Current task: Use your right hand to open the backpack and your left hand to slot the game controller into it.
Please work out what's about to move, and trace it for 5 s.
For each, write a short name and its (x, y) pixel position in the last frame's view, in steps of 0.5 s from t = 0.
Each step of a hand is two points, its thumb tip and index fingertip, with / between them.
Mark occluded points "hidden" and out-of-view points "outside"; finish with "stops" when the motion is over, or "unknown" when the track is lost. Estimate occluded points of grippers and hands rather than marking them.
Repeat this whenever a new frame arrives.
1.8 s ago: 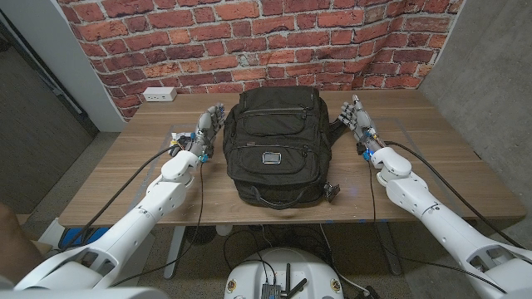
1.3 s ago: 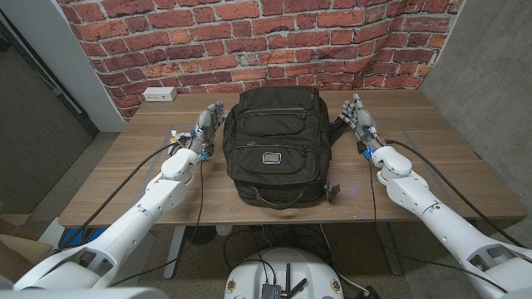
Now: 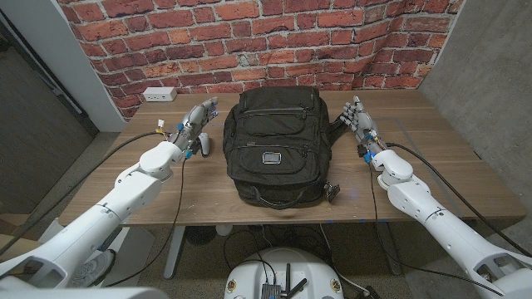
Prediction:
left robot hand: (211, 102)/(216, 98) (210, 102)/(212, 96) (209, 104)/(209, 95) (208, 107)/(207, 96) (207, 112)/(206, 98) (204, 119)/(206, 102) (199, 127)/(205, 107) (193, 133)/(204, 111) (190, 138)/(203, 115) (188, 142)/(201, 118) (189, 147)/(202, 121)

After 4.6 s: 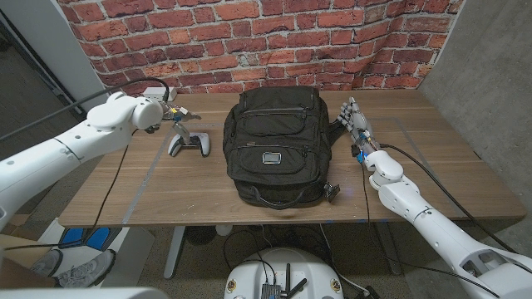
left robot hand: (188, 144)/(201, 118) (190, 147)/(202, 121) (191, 150)/(202, 125) (192, 152)/(202, 128) (193, 151)/(203, 130) (194, 150)/(203, 133) (192, 149)/(201, 133) stops

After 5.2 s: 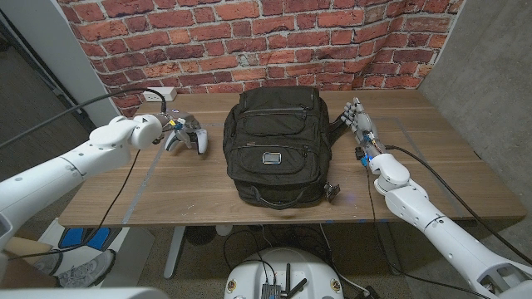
right robot hand: (355, 98)/(347, 104) (355, 99)/(348, 105) (354, 101)/(348, 105) (350, 105)/(348, 107) (346, 113)/(348, 109) (340, 121)/(345, 113) (332, 133)/(340, 118) (325, 145)/(333, 125) (318, 158)/(325, 131) (311, 171)/(317, 138) (306, 181)/(311, 145)

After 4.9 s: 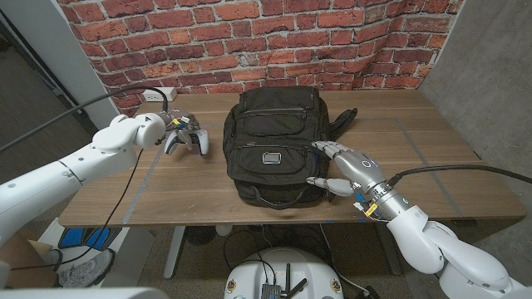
right robot hand: (307, 179)/(312, 144) (303, 185)/(306, 149) (301, 187)/(300, 152) (301, 185)/(299, 152) (301, 183)/(298, 153) (300, 181)/(297, 154) (299, 177)/(297, 157) (300, 172)/(297, 159) (300, 168)/(298, 161) (303, 161)/(302, 155) (307, 154)/(305, 149)

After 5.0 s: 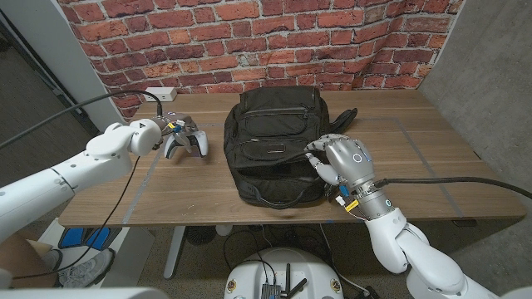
white and black game controller: (186, 143) (186, 142) (188, 141) (189, 141) (190, 140) (191, 140) (190, 142) (192, 142) (195, 143) (200, 143) (205, 143)
left robot hand: (190, 152)/(198, 131) (191, 151)/(198, 131) (193, 151)/(199, 129) (194, 149)/(200, 128) (195, 149)/(201, 127) (197, 149)/(202, 128) (196, 150)/(201, 129) (198, 151)/(203, 129) (200, 152)/(205, 129) (205, 152)/(210, 129) (210, 152)/(214, 129)
right robot hand: (307, 154)/(305, 149) (309, 147)/(308, 143) (312, 139)/(311, 134) (315, 130)/(315, 126) (319, 121)/(320, 116) (323, 114)/(325, 109) (324, 108)/(327, 103) (322, 102)/(325, 97) (320, 97)/(324, 91) (319, 89)/(322, 84) (317, 82)/(321, 76)

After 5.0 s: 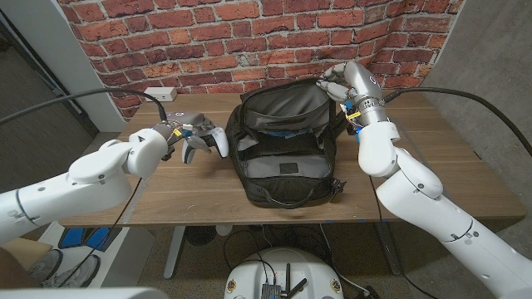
white and black game controller: (205, 143) (211, 146) (217, 151) (224, 154) (233, 154) (241, 153) (250, 153) (260, 153) (270, 153) (277, 153) (279, 152)
left robot hand: (210, 152)/(214, 129) (217, 155)/(221, 131) (222, 160)/(226, 136) (229, 164)/(232, 137) (239, 164)/(242, 137) (247, 163)/(250, 135) (256, 163)/(259, 136) (265, 163)/(268, 136) (274, 163)/(278, 136) (282, 163)/(286, 136) (283, 162)/(288, 135)
right robot hand: (317, 82)/(321, 76) (313, 79)/(317, 73) (310, 77)/(314, 71) (307, 76)/(311, 70) (305, 76)/(308, 70) (303, 74)/(306, 68) stops

